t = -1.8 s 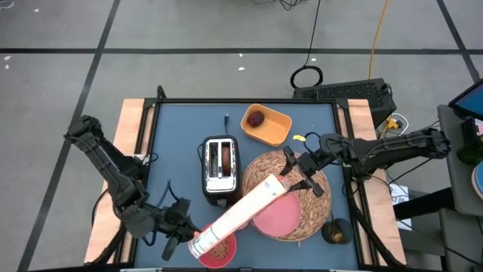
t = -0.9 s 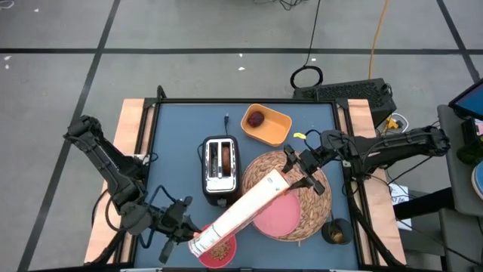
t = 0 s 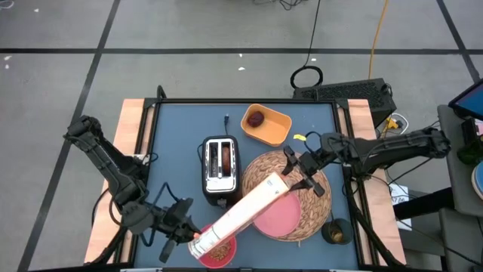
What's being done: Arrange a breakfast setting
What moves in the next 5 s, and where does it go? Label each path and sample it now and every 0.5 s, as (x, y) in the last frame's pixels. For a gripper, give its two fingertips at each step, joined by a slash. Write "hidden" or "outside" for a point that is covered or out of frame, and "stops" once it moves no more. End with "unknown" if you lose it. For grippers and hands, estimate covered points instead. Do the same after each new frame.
Cheerios Protein cereal box: (239, 214) (245, 204) (251, 198) (256, 188) (260, 176) (265, 172) (279, 151) (298, 127) stops
robot's left gripper: (207, 240)/(207, 240) (215, 231)/(215, 231) (221, 220)/(221, 220) (228, 196)/(228, 196) (230, 165)/(230, 166) (217, 143)/(218, 155) (189, 125)/(190, 137) (219, 150)/(220, 161) (244, 148)/(246, 158) (245, 139)/(251, 159) (259, 136)/(265, 160)
robot's right gripper: (284, 189)/(277, 179) (284, 190)/(277, 180) (283, 192)/(277, 183) (286, 190)/(280, 182) (284, 182)/(279, 173) (286, 177)/(281, 168) (294, 166)/(290, 155) (304, 151)/(301, 140) stops

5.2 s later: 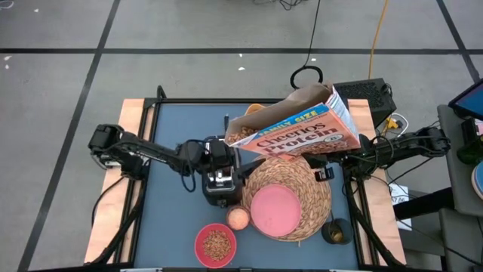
Cheerios Protein cereal box: (297, 128) (290, 124) (282, 124) (273, 126) (265, 129) (264, 127) (264, 126) (263, 124) (246, 112) (211, 82) (183, 60)
robot's left gripper: (260, 135)/(265, 159) (258, 131)/(262, 156) (259, 130)/(262, 155) (259, 130)/(262, 155) (259, 131)/(262, 154) (260, 137)/(261, 147) (260, 137)/(261, 147) (259, 137)/(261, 147) (247, 129)/(249, 140) (212, 101)/(216, 112) (176, 78)/(182, 84)
robot's right gripper: (303, 152)/(300, 141) (302, 152)/(300, 141) (288, 151)/(287, 140) (281, 153)/(280, 143) (279, 154)/(278, 144) (279, 154)/(278, 144) (279, 155)/(278, 143) (279, 159)/(277, 140) (278, 156)/(277, 138) (281, 158)/(280, 140) (281, 158)/(280, 140)

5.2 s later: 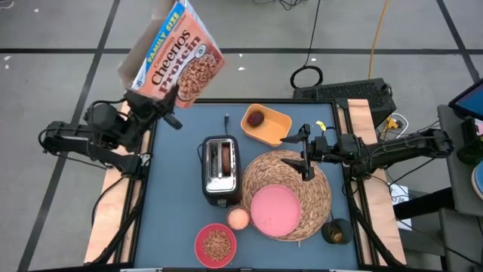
Cheerios Protein cereal box: (175, 56) (183, 72) (181, 89) (179, 96) (179, 99) stops
robot's left gripper: (171, 79)/(179, 84) (172, 91)/(179, 95) (174, 108)/(181, 110) (175, 114)/(181, 116) (176, 117)/(182, 119) (173, 119)/(181, 120) (171, 118)/(185, 122) (174, 120)/(187, 124) (172, 119)/(189, 125) (171, 119)/(189, 124) (171, 111)/(190, 117)

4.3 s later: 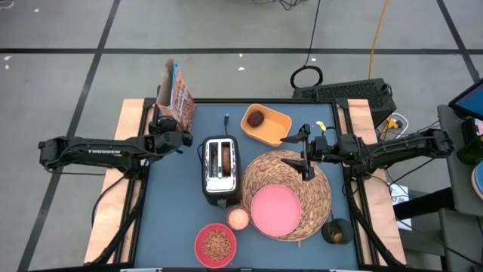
robot's left gripper: (172, 119)/(189, 125) (172, 115)/(190, 121) (171, 105)/(190, 112) (171, 99)/(190, 106) (164, 94)/(184, 100) (160, 90)/(180, 95) (159, 84)/(179, 89) (161, 84)/(181, 94) (181, 106)/(195, 124) (197, 128)/(208, 148) (205, 135)/(215, 153)

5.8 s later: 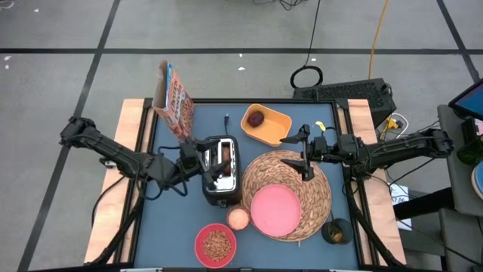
red bowl of cereal: (215, 246) (215, 246) (215, 246) (215, 246) (215, 246) (215, 246) (215, 246) (215, 243) (216, 249) (229, 250) (257, 204)
robot's left gripper: (222, 140)/(233, 159) (217, 171)/(224, 190) (208, 217)/(211, 234) (191, 226)/(203, 237) (195, 225)/(209, 235) (199, 226)/(210, 234) (202, 230)/(205, 232) (203, 232)/(203, 232) (201, 242)/(201, 242) (219, 237)/(219, 237) (248, 192)/(248, 192)
robot's right gripper: (281, 159)/(280, 140) (280, 160)/(279, 142) (280, 160)/(279, 142) (280, 160)/(279, 142) (280, 160)/(279, 142) (280, 160)/(279, 142) (280, 160)/(279, 142) (280, 160)/(279, 142) (280, 160)/(279, 142) (280, 160)/(279, 141) (294, 154)/(293, 135)

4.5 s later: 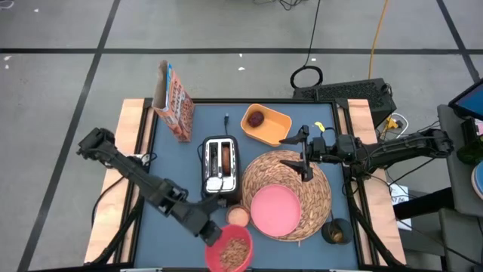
red bowl of cereal: (229, 250) (257, 204) (260, 153) (264, 144) (270, 139) (282, 151) (279, 155) (273, 156) (271, 158) (269, 161) (268, 162)
robot's left gripper: (219, 237)/(219, 237) (248, 192)/(248, 192) (247, 148)/(248, 148) (246, 133)/(246, 133) (256, 137)/(257, 137) (269, 147)/(269, 147) (266, 145)/(267, 145) (260, 143)/(260, 143) (256, 148)/(256, 148) stops
robot's right gripper: (280, 160)/(279, 141) (294, 154)/(293, 135) (299, 153)/(298, 134) (307, 150)/(306, 131) (313, 149)/(311, 129) (316, 148)/(314, 128) (316, 148)/(314, 128) (315, 149)/(312, 129) stops

